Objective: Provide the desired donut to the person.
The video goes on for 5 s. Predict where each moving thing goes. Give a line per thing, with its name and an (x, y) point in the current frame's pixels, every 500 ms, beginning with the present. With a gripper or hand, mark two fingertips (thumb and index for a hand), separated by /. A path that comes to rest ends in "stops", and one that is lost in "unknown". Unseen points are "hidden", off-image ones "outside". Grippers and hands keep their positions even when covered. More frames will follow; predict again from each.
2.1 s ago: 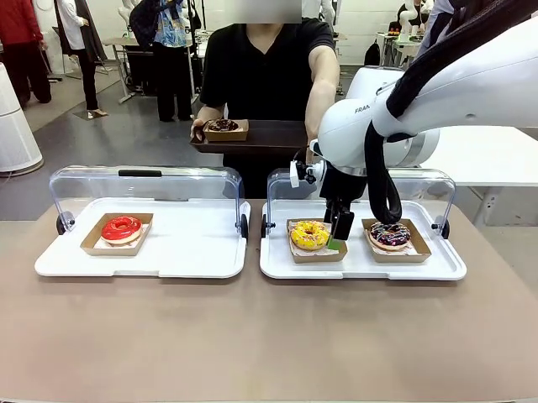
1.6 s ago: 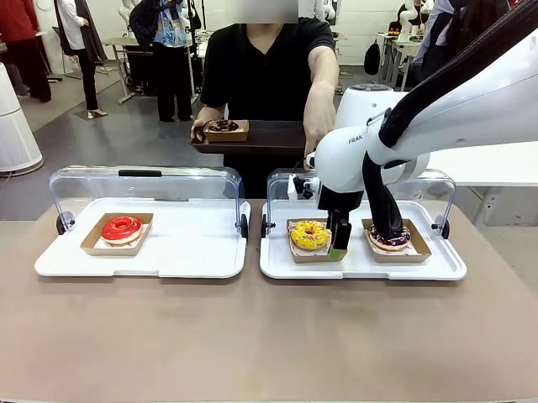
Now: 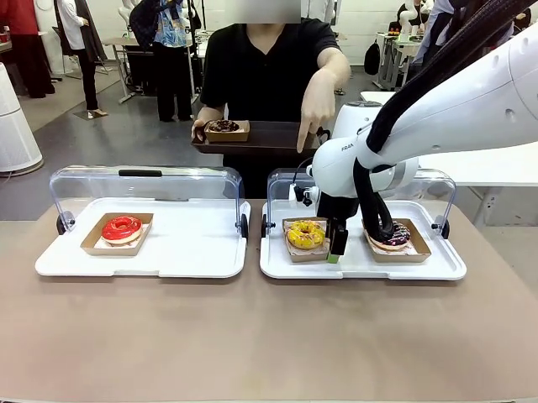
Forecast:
yellow donut in cardboard box: (312, 238) (312, 238) (309, 236) (314, 235) (319, 227) (326, 205) (342, 128) (333, 116) stops
chocolate donut in cardboard box: (227, 130) (226, 131) (227, 133) (227, 131) (227, 130) (226, 128) (224, 128) (222, 129) (219, 127) (208, 137) (203, 146)
dark serving tray with handles: (258, 138) (258, 139) (258, 141) (258, 141) (258, 140) (257, 139) (257, 139) (256, 139) (254, 137) (249, 148) (248, 159)
hand on the left: (203, 124)/(197, 138) (202, 125)/(196, 139) (203, 126)/(198, 140) (203, 124)/(198, 138) (202, 122)/(197, 136) (200, 120)/(196, 135) (198, 118)/(192, 135) (196, 120)/(190, 137) (191, 118)/(185, 134) (178, 126)/(173, 146) (172, 134)/(166, 158)
hand on the right: (314, 127)/(299, 152) (308, 86)/(319, 91) (324, 130)/(329, 140) (322, 130)/(327, 141) (323, 132)/(327, 144) (325, 134)/(328, 147) (329, 137)/(330, 150) (327, 135)/(327, 149) (330, 132)/(330, 146) (335, 133)/(333, 152) (339, 137)/(338, 161)
robot's right gripper: (329, 240)/(330, 263) (328, 254)/(329, 257) (329, 255)/(329, 256) (328, 255)/(328, 256) (325, 260)/(325, 260) (348, 226)/(348, 227) (362, 145)/(362, 146) (351, 128)/(351, 128) stops

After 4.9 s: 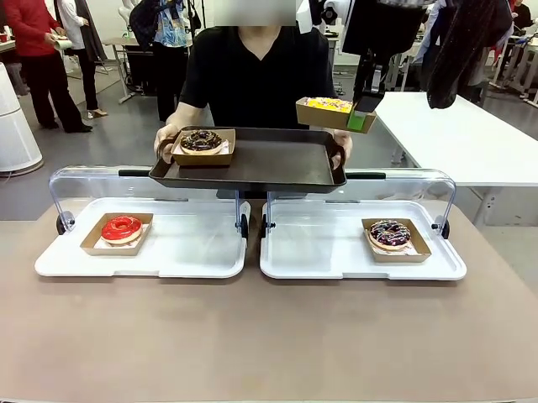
yellow donut in cardboard box: (335, 115) (317, 114) (299, 113) (289, 131) (288, 149) (285, 153) (281, 154) (279, 152) (284, 141) (317, 126) (362, 114)
chocolate donut in cardboard box: (203, 146) (203, 146) (203, 146) (202, 146) (201, 146) (198, 146) (195, 147) (194, 144) (203, 134) (244, 125) (306, 120)
dark serving tray with handles: (248, 159) (248, 159) (249, 159) (248, 158) (247, 158) (244, 157) (241, 158) (238, 156) (246, 145) (286, 132) (340, 122)
hand on the left: (172, 134)/(166, 158) (172, 134)/(166, 158) (172, 134)/(166, 158) (172, 133)/(166, 157) (170, 133)/(165, 158) (166, 133)/(161, 158) (163, 135)/(158, 158) (162, 132)/(156, 156) (173, 123)/(167, 143) (214, 119)/(214, 136) (281, 120)/(286, 133)
hand on the right: (339, 138)/(338, 161) (338, 136)/(338, 161) (338, 134)/(338, 160) (337, 132)/(337, 159) (335, 132)/(335, 159) (332, 133)/(332, 159) (329, 135)/(328, 160) (329, 131)/(326, 158) (329, 125)/(328, 147) (348, 110)/(355, 128) (370, 97)/(382, 106)
robot's right gripper: (354, 126)/(354, 126) (353, 125)/(353, 126) (317, 111)/(317, 111) (307, 140)/(307, 140) (303, 153)/(305, 159) (304, 151)/(309, 163) (303, 144)/(311, 163) (303, 142)/(311, 161) (375, 127)/(382, 149) (416, 153)/(423, 176) (416, 153)/(422, 177)

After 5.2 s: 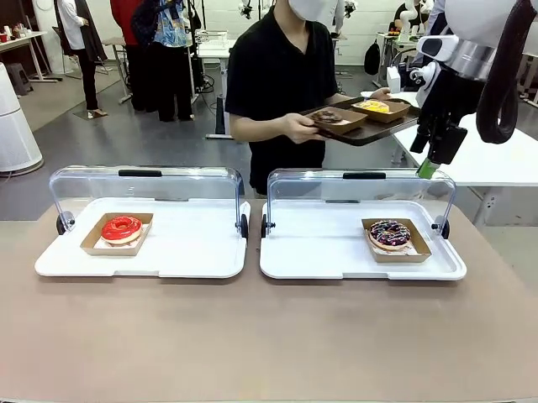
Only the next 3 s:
yellow donut in cardboard box: (381, 110) (393, 104) (403, 110) (414, 115) (426, 122) (439, 128) (449, 133)
chocolate donut in cardboard box: (335, 120) (384, 118) (408, 126) (430, 133) (442, 139) (454, 145) (464, 149)
dark serving tray with handles: (363, 118) (397, 115) (412, 120) (427, 126) (439, 132) (451, 138) (461, 144)
hand on the left: (313, 122)/(319, 132) (384, 125)/(387, 133) (416, 133)/(418, 140) (444, 140)/(446, 147) (456, 146)/(458, 153) (468, 152)/(471, 160) (477, 157)/(482, 165)
hand on the right: (378, 92)/(390, 97) (376, 87)/(388, 91) (382, 96)/(392, 100) (390, 104)/(398, 108) (403, 109)/(411, 114) (416, 115)/(425, 120) (427, 120)/(435, 124)
robot's right gripper: (416, 153)/(422, 177) (416, 153)/(422, 177) (451, 140)/(466, 159) (534, 148)/outside outside stops

